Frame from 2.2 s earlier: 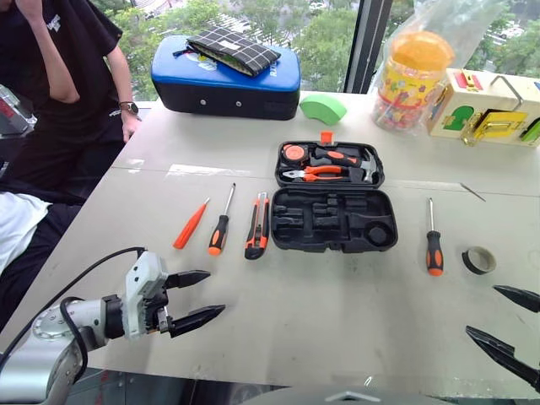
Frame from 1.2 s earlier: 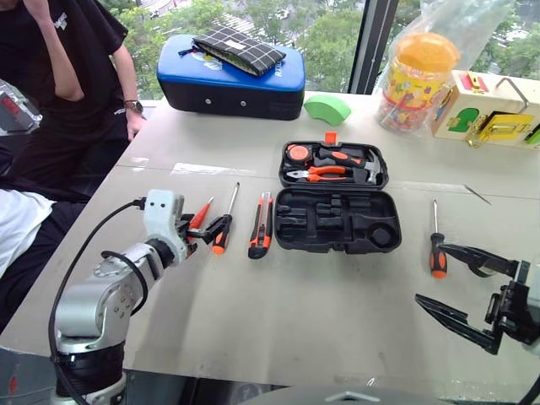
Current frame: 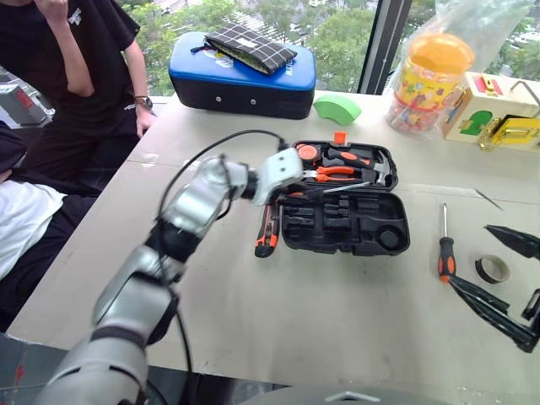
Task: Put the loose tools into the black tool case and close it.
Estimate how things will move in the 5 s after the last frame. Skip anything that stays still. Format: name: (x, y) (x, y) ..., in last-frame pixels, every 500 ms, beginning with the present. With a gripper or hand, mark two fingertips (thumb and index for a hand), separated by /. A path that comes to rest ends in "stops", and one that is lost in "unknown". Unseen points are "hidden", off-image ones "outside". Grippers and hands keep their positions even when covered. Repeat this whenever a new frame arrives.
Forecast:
black and orange Phillips screwdriver: (446, 249) (446, 248) (446, 247) (448, 249) (447, 249) (448, 248) (417, 219) (368, 190) (350, 204) (356, 204) (363, 205)
left gripper: (320, 189)/(321, 196) (321, 188)/(321, 196) (321, 188)/(321, 197) (326, 181)/(327, 192) (327, 191)/(326, 198) (324, 200)/(322, 225) (302, 209)/(305, 249) (267, 217)/(280, 255) (244, 226)/(262, 265) stops
right gripper: (485, 226)/(448, 277) (496, 222)/(457, 271) (494, 225)/(453, 273) (483, 227)/(442, 274) (477, 237)/(436, 269) (464, 249)/(435, 263) (426, 223)/(414, 233) (381, 188)/(378, 203) (366, 198)/(365, 213) (372, 198)/(371, 214) (378, 198)/(377, 218)

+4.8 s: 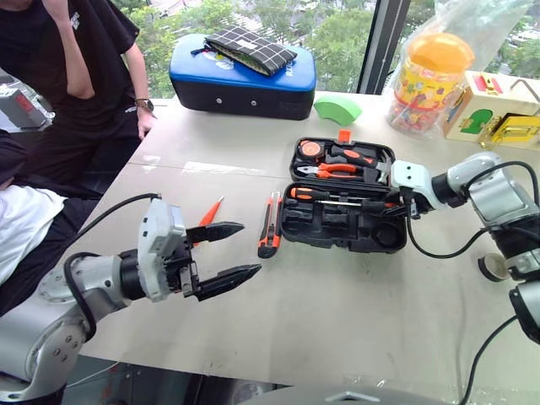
slim orange tester screwdriver: (207, 220) (201, 223) (199, 224) (202, 222) (202, 222) (208, 219) (297, 202) (320, 208) stops
left gripper: (245, 226)/(262, 266) (246, 229)/(262, 269) (247, 230)/(264, 270) (236, 223)/(260, 254) (191, 221)/(215, 218) (202, 218)/(213, 221) (289, 200)/(291, 211) (312, 204)/(312, 214) (315, 200)/(314, 211) (312, 184)/(314, 202) (318, 206)/(317, 214)
right gripper: (381, 198)/(380, 214) (373, 198)/(373, 224) (352, 202)/(352, 211) (350, 203)/(350, 209) (356, 198)/(346, 251) (374, 216)/(360, 268) (408, 224)/(388, 274) (417, 236)/(393, 285) (421, 238)/(393, 285) (422, 236)/(393, 282) (421, 233)/(392, 278)
hand on the left: (42, 2)/(50, 0) (35, 3)/(43, 0) (24, 3)/(32, 0) (24, 3)/(32, 0) (23, 2)/(30, 0) (39, 2)/(46, 0) (37, 2)/(45, 0) (42, 2)/(49, 0) (46, 3)/(54, 0) (47, 2)/(54, 0) (40, 2)/(47, 0)

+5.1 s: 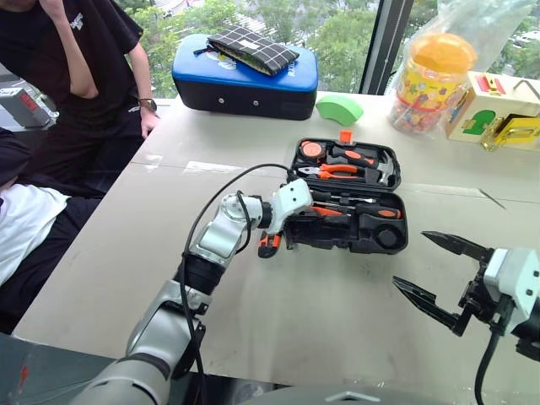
orange and black utility knife: (271, 226) (270, 227) (273, 226) (269, 218) (270, 195) (331, 218) (338, 231) (339, 231) (337, 232) stops
left gripper: (319, 211)/(317, 217) (313, 198)/(319, 205) (259, 217)/(283, 232) (260, 227)/(277, 234) (255, 198)/(268, 212) (309, 212)/(312, 231) (316, 223)/(315, 240) (318, 223)/(316, 240) (329, 208)/(324, 241) (334, 224)/(334, 230) (335, 227)/(334, 233)
right gripper: (421, 232)/(392, 278) (420, 232)/(393, 278) (413, 227)/(391, 274) (409, 221)/(391, 270) (408, 221)/(392, 270) (442, 226)/(420, 275) (469, 228)/(445, 278) (465, 229)/(441, 277) (463, 231)/(440, 280) (456, 228)/(432, 275) (440, 233)/(418, 280)
hand on the left: (39, 2)/(46, 0) (42, 3)/(50, 0) (48, 3)/(56, 0) (48, 3)/(55, 0) (58, 3)/(65, 0) (53, 4)/(59, 0) (46, 4)/(52, 0) (45, 3)/(52, 0) (45, 3)/(52, 0) (45, 3)/(52, 0) (54, 7)/(53, 0)

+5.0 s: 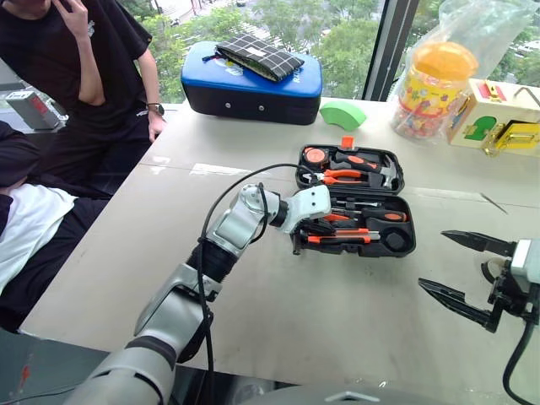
roll of black tape: (498, 272) (501, 273) (502, 273) (497, 267) (472, 239) (430, 213) (418, 225) (406, 237) (403, 240) (402, 243) (399, 248)
left gripper: (335, 227)/(334, 233) (351, 230)/(350, 237) (367, 233)/(365, 243) (372, 227)/(371, 250) (349, 224)/(350, 251) (318, 227)/(321, 258) (310, 218)/(316, 244) (303, 209)/(311, 231) (300, 173)/(308, 183) (305, 160)/(305, 165) (303, 162)/(303, 168)
right gripper: (440, 233)/(418, 280) (468, 246)/(439, 283) (502, 261)/(465, 286) (500, 264)/(472, 275) (466, 239)/(451, 248) (418, 217)/(413, 224) (400, 214)/(395, 225) (383, 211)/(377, 227) (395, 176)/(380, 190) (397, 167)/(397, 172) (408, 172)/(407, 177)
hand on the left: (54, 7)/(53, 0) (55, 8)/(52, 0) (47, 7)/(44, 0) (44, 6)/(42, 0) (40, 6)/(39, 0) (41, 6)/(40, 0) (40, 5)/(39, 0) (38, 4)/(37, 0) (35, 3)/(36, 0) (35, 3)/(37, 0) (40, 4)/(42, 0)
hand on the right: (166, 124)/(152, 142) (168, 122)/(154, 140) (167, 121)/(153, 140) (166, 121)/(152, 140) (164, 121)/(149, 139) (164, 118)/(148, 137) (166, 117)/(151, 136) (168, 116)/(153, 134) (165, 114)/(151, 133) stops

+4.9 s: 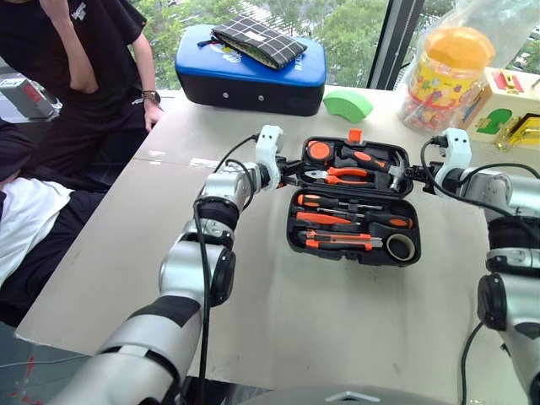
roll of black tape: (401, 247) (391, 253) hidden hidden hidden hidden hidden hidden hidden hidden hidden
black tool case: (354, 202) (353, 197) (349, 210) (343, 226) (346, 204) (348, 198) (348, 201) (344, 199) stops
left gripper: (305, 163)/(305, 169) (299, 161)/(299, 167) (290, 184)/(290, 189) (282, 216)/(283, 220) (308, 202)/(308, 207) (322, 207)/(323, 211) (324, 208)/(324, 213) (320, 208)/(320, 212) (314, 203)/(316, 210) (308, 198)/(313, 208) (292, 199)/(304, 219)
right gripper: (406, 170)/(405, 175) (419, 180)/(417, 185) (410, 227)/(408, 232) (389, 288)/(386, 293) (391, 227)/(388, 233) (379, 235)/(376, 239) (354, 239)/(352, 243) (354, 231)/(351, 235) (366, 214)/(357, 226) (381, 196)/(363, 217) (412, 202)/(385, 239)
hand on the left: (39, 3)/(40, 0) (46, 5)/(46, 0) (43, 6)/(41, 0) (35, 7)/(31, 0) (34, 8)/(30, 0) (34, 8)/(30, 0) (40, 9)/(36, 3) (35, 10)/(30, 3) stops

